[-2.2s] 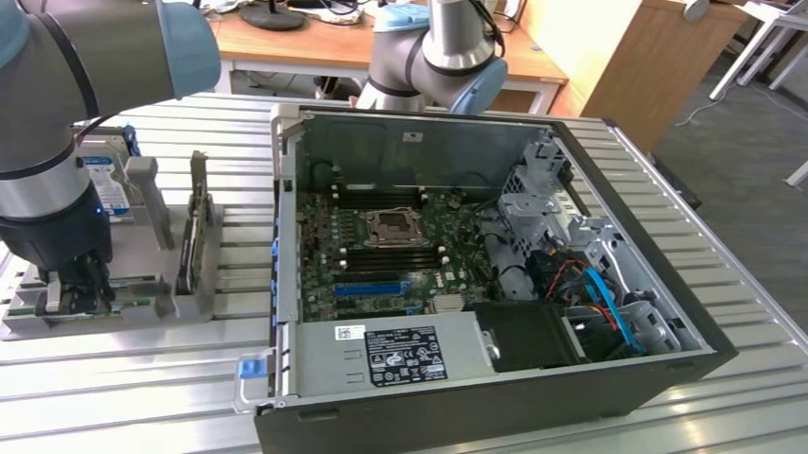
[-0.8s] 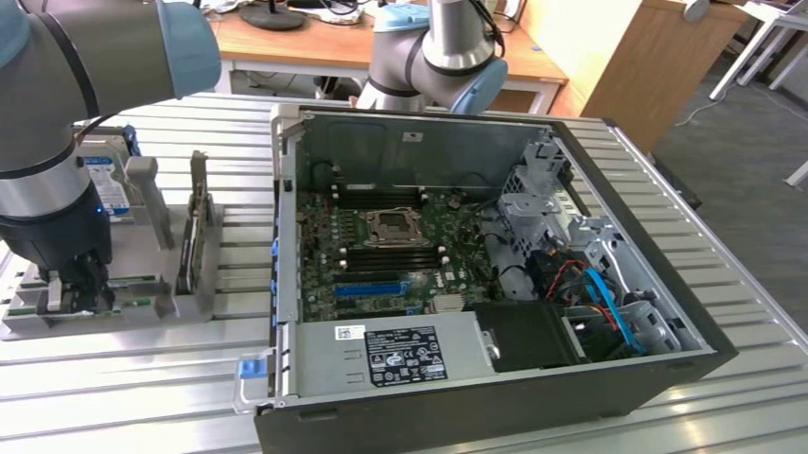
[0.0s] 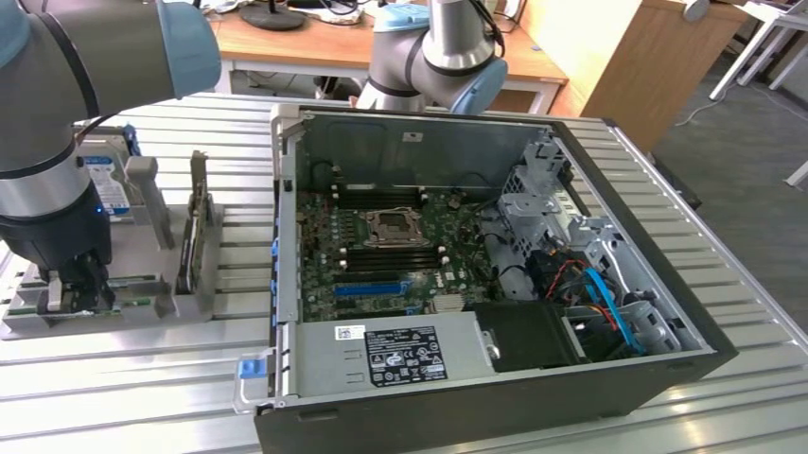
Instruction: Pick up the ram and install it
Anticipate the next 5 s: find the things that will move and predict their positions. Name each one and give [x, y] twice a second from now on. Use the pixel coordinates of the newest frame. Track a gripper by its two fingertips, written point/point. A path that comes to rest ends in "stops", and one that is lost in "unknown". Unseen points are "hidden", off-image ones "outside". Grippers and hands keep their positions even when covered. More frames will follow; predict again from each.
green RAM stick: [81, 311] [80, 310] [79, 309] [78, 308] [77, 305] [75, 302] [74, 299] [73, 296] stops
black robot gripper: [102, 309]/[105, 304] [101, 308]/[104, 303] [100, 306]/[102, 301] [98, 305]/[101, 300] [97, 302]/[100, 297] [96, 299]/[98, 294] [94, 297]/[97, 292] [94, 295]/[96, 290] stops

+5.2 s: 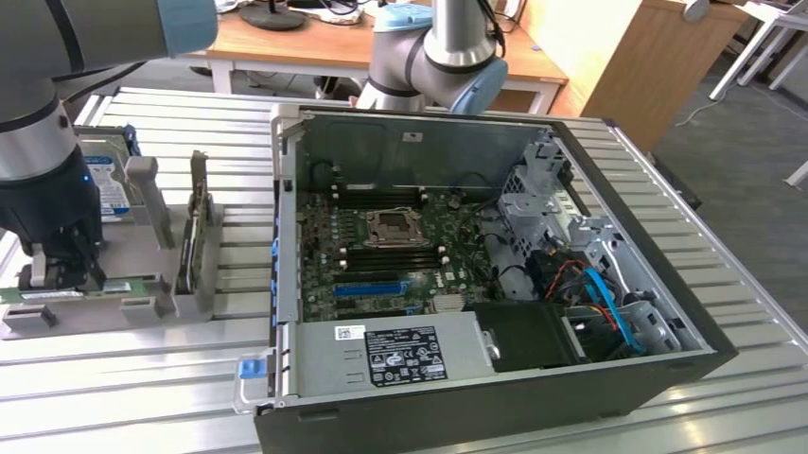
green RAM stick: [69, 291] [69, 291] [69, 290] [67, 287] [66, 284] [64, 281] [62, 277] [60, 272] [58, 267] stops
black robot gripper: [91, 290]/[93, 285] [91, 289]/[93, 284] [90, 288]/[93, 283] [88, 285]/[91, 280] [86, 282]/[89, 277] [85, 279]/[87, 274] [82, 274]/[85, 269] [80, 269]/[82, 264] [77, 265]/[80, 260] stops

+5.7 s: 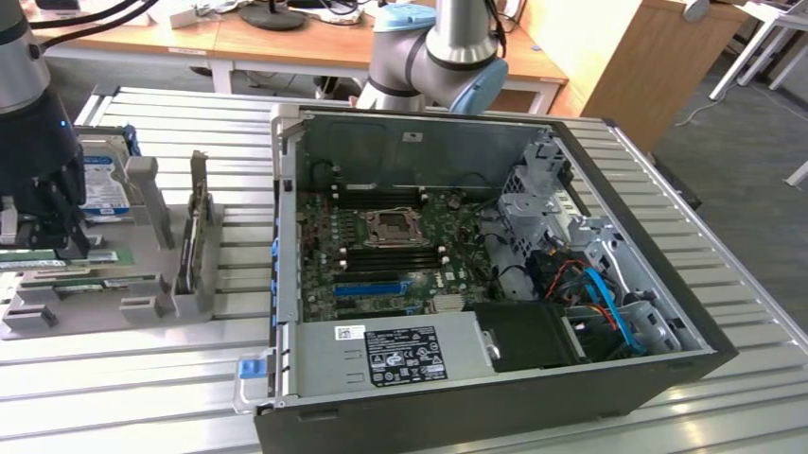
green RAM stick: [54, 259] [52, 255] [50, 250] [48, 246] [46, 242] [44, 239] [42, 235] [39, 228] [36, 222] [31, 214] [27, 205]
black robot gripper: [72, 256]/[74, 251] [69, 252]/[72, 247] [67, 249]/[69, 244] [64, 245]/[67, 240] [63, 241]/[65, 236] [60, 236]/[63, 231] [58, 232]/[61, 227] [55, 226]/[57, 221] [52, 219]/[55, 214] [48, 211]/[50, 206] [43, 202]/[45, 197]

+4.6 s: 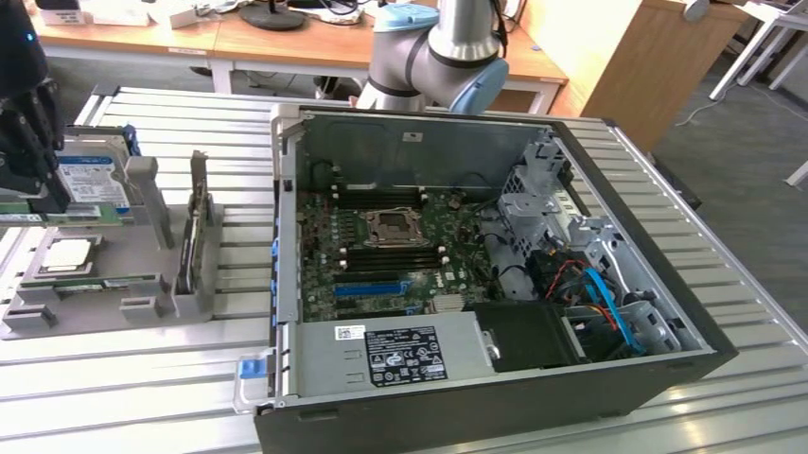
green RAM stick: [30, 212] [26, 203] [23, 196] [21, 190] [19, 184] [17, 180] [15, 176] [13, 173] [12, 170] [16, 169] [25, 169]
black robot gripper: [47, 209]/[49, 204] [42, 200]/[45, 195] [38, 192]/[40, 187] [35, 185]/[37, 180] [32, 179]/[34, 174] [29, 174]/[32, 169] [27, 171]/[30, 166] [25, 167]/[28, 162] [23, 163]/[26, 158] [28, 163]/[31, 158] [38, 163]/[41, 158]

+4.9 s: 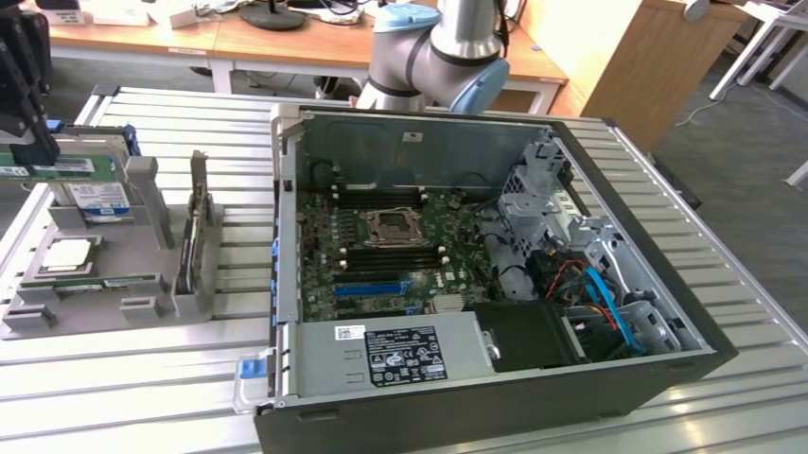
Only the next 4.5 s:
green RAM stick: [23, 169] [34, 169] [45, 169] [57, 169] [69, 169] [81, 169] [93, 169] [105, 169] [115, 169] [125, 169]
black robot gripper: [35, 163]/[38, 158] [49, 163]/[51, 158] [62, 164]/[65, 159] [76, 164]/[78, 159] [90, 164]/[92, 159] [103, 164]/[106, 159] [117, 164]/[119, 159] [130, 164]/[132, 159] [142, 164]/[144, 159] [151, 164]/[154, 159]

